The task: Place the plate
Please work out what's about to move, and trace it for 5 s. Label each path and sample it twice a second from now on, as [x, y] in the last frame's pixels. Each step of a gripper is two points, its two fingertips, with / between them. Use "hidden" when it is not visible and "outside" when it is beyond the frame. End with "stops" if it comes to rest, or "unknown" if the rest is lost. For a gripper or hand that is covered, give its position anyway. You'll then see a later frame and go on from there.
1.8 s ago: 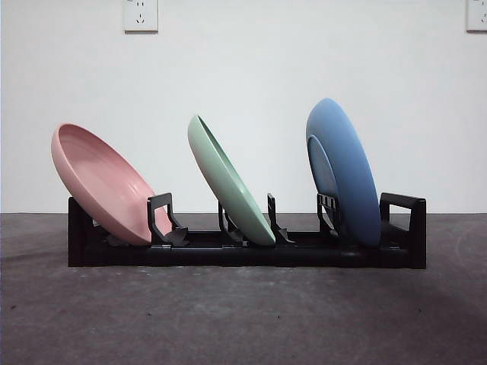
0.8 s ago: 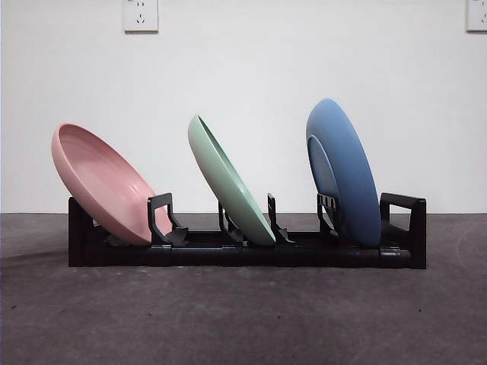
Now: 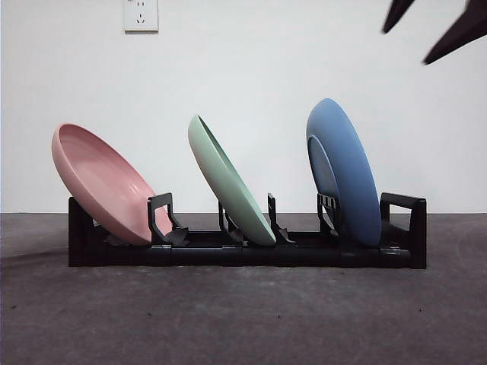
blue plate: [344, 173] [344, 173] [344, 165] [366, 44] [437, 73] [297, 175] [249, 271] [244, 291] [241, 303] stops
pink plate: [112, 185] [112, 185] [112, 185] [112, 185] [112, 185] [112, 185] [112, 185] [112, 185] [112, 185] [112, 185] [103, 160]
left gripper: outside outside outside outside outside outside outside outside [22, 76]/[55, 66] [48, 127]/[89, 128] [56, 109]/[68, 110]
right gripper: [384, 33]/[425, 63] [310, 97]/[346, 120] [315, 113]/[322, 113] outside outside [243, 154]/[251, 146] [211, 290]/[216, 279] [271, 110]/[289, 116] [306, 3]/[333, 20] outside outside

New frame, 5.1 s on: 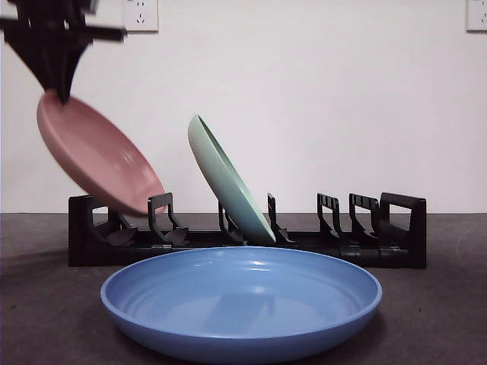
pink plate: [101, 154] [73, 78] [67, 129] [115, 206] [214, 270] [238, 287] stops
green plate: [231, 181] [231, 181] [231, 181] [231, 181] [231, 181] [231, 181] [231, 181] [231, 181] [231, 181] [231, 181] [224, 138]
left gripper: [59, 102]/[65, 103] [8, 28]/[14, 30] outside [11, 167]/[22, 165] [104, 227]/[115, 227] [108, 254]/[135, 246] [47, 137]/[95, 119] outside outside outside outside
right gripper: outside outside outside outside outside outside outside [214, 55]/[240, 75] [191, 102]/[217, 118] [185, 124]/[206, 131] [184, 81]/[194, 82]

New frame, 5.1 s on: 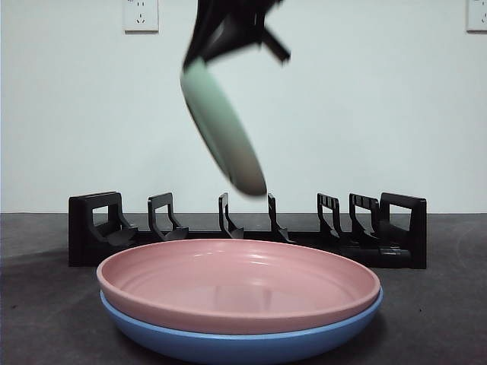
green plate: [223, 128] [259, 12] [249, 82] [230, 194] [232, 268] [237, 277] stops
right gripper: [183, 71]/[192, 70] outside outside [148, 205]/[158, 195] [162, 295]/[171, 281] [239, 117]/[270, 112] [384, 36]/[422, 30] outside outside outside outside

